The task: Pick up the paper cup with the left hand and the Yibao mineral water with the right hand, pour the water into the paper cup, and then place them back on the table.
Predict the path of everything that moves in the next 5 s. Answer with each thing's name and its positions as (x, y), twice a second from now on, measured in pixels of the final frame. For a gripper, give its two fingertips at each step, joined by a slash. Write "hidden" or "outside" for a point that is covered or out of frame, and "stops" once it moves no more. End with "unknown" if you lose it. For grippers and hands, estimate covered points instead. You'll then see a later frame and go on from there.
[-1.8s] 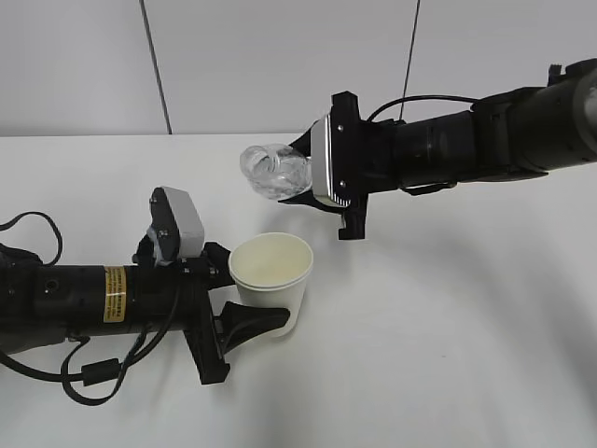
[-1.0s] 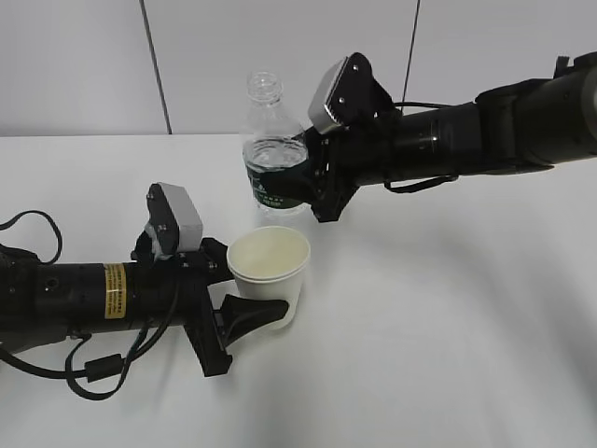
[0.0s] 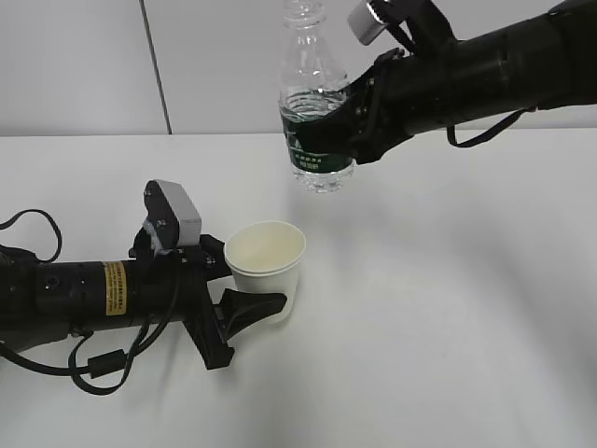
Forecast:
white paper cup: (265, 270) (266, 268) (268, 274) (277, 262) (294, 276) (314, 278) (317, 272) (325, 275) (334, 280) (338, 268) (340, 273)
clear water bottle with green label: (314, 103) (342, 165) (372, 208) (387, 247) (402, 249) (420, 241) (426, 234) (423, 226) (426, 217) (427, 210) (435, 208)
robot's left gripper: (268, 268)/(282, 296) (269, 266)/(283, 294) (272, 271)/(285, 301) (281, 258)/(293, 289) (298, 275)/(307, 309) (317, 271)/(327, 306) (317, 266)/(328, 300) (336, 279)/(347, 315) (336, 279)/(348, 314) (340, 262)/(353, 296) (343, 273)/(355, 307)
robot's right gripper: (306, 143)/(323, 120) (341, 205)/(349, 178) (375, 243)/(375, 211) (401, 280)/(392, 245) (426, 287)/(415, 251) (442, 253)/(426, 218) (455, 261)/(432, 225) (454, 246)/(432, 211) (454, 233)/(431, 199) (455, 225)/(430, 192) (466, 220)/(439, 187)

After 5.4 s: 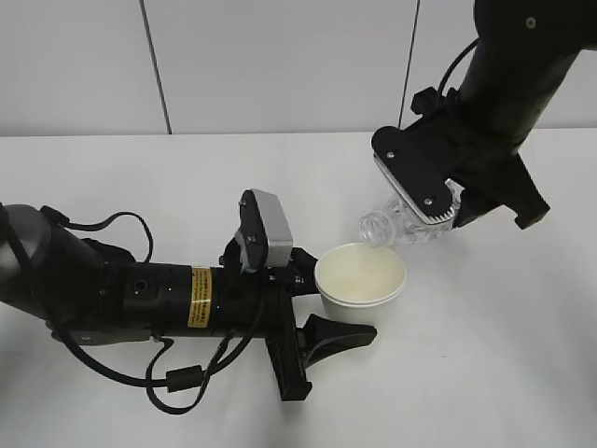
white paper cup: (360, 295) (357, 295) (361, 283) (363, 286) stops
clear water bottle with green label: (428, 207) (428, 207) (432, 205) (437, 203) (442, 200) (443, 198) (442, 198) (441, 198) (439, 197) stops
robot's right gripper: (460, 214)/(430, 183) (459, 211)/(430, 182) (465, 206)/(436, 178) (470, 201)/(440, 174) (475, 195)/(444, 169) (474, 194)/(443, 168) (472, 192)/(441, 166) (471, 191)/(441, 165) (468, 191)/(438, 165) (467, 187)/(437, 161) (465, 187)/(435, 161)

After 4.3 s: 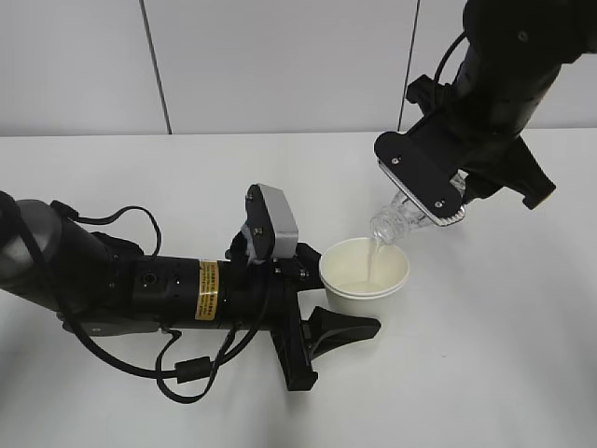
clear water bottle with green label: (436, 196) (436, 194) (437, 193) (438, 191) (440, 190) (441, 188) (442, 188) (442, 188) (438, 189) (429, 193) (410, 195)
robot's right gripper: (466, 191)/(435, 166) (467, 186)/(437, 160) (462, 187)/(431, 161) (463, 186)/(432, 161) (467, 182)/(435, 157) (468, 181)/(435, 157) (467, 181)/(435, 157) (467, 181)/(434, 157) (467, 181)/(434, 157) (463, 185)/(431, 160) (442, 204)/(419, 172)

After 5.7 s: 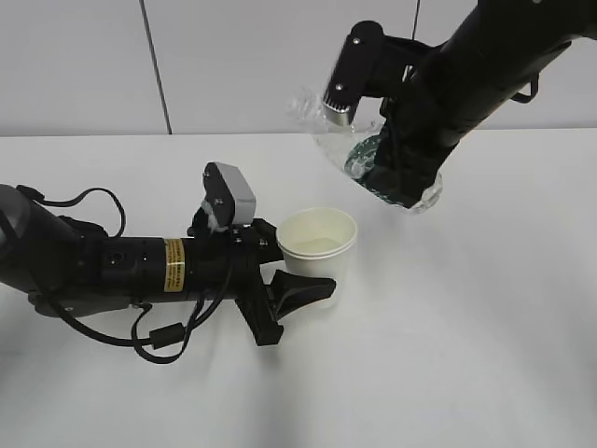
white paper cup: (317, 254) (270, 241) (223, 229) (186, 219) (186, 219) (184, 218) (184, 229) stops
clear water bottle with green label: (371, 154) (379, 130) (387, 105) (394, 86) (393, 84) (392, 84) (392, 83) (392, 83) (392, 81) (392, 80) (393, 76)
robot's left gripper: (318, 255)/(331, 282) (284, 226)/(300, 249) (236, 204)/(254, 221) (188, 219)/(207, 236) (187, 222)/(208, 237) (185, 219)/(205, 236) (185, 229)/(207, 247) (180, 231)/(210, 255) (149, 244)/(182, 269) (108, 233)/(145, 260) (23, 229)/(71, 247)
robot's right gripper: (371, 180)/(380, 148) (341, 136)/(367, 117) (372, 123)/(401, 115) (371, 111)/(401, 105) (371, 108)/(402, 101) (371, 107)/(401, 102) (371, 106)/(402, 101) (372, 105)/(402, 100) (372, 104)/(402, 99) (371, 103)/(401, 100) (372, 97)/(403, 95)

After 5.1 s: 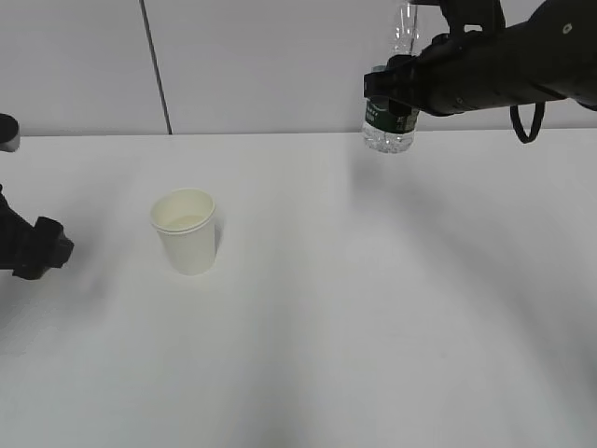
clear water bottle with green label: (393, 76) (393, 76) (393, 76) (393, 76) (393, 76) (392, 76) (395, 82) (401, 93) (407, 103) (414, 121) (420, 145)
robot's left gripper: (7, 226)/(57, 242) outside/(51, 246) outside outside outside stops
robot's right gripper: (372, 97)/(403, 95) (372, 97)/(403, 95) (372, 97)/(403, 95) (372, 97)/(403, 95) (372, 97)/(403, 95) (372, 97)/(403, 95) (372, 97)/(403, 95) (372, 98)/(403, 95) (382, 119)/(413, 114) (399, 149)/(431, 146) (395, 169)/(425, 165)

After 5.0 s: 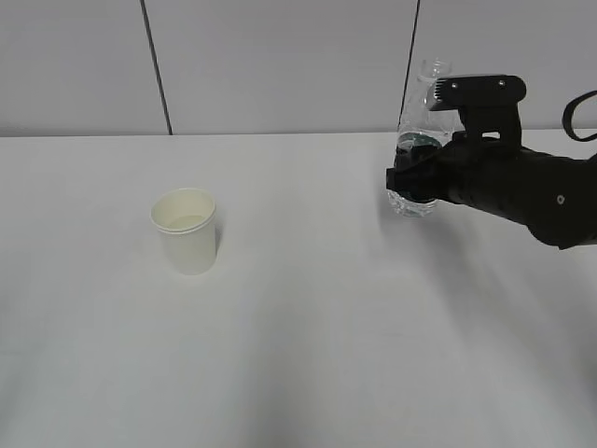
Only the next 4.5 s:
clear water bottle with green label: (421, 144) (412, 160) (405, 172) (399, 179) (395, 182) (391, 186) (387, 188) stops
robot's right gripper: (396, 168)/(426, 163) (383, 187)/(412, 180) (379, 188)/(407, 182) (377, 198)/(404, 193) (369, 202)/(396, 194) (368, 208)/(395, 200) (360, 213)/(391, 203) (353, 212)/(392, 199) (374, 216)/(417, 201) (395, 205)/(428, 159)

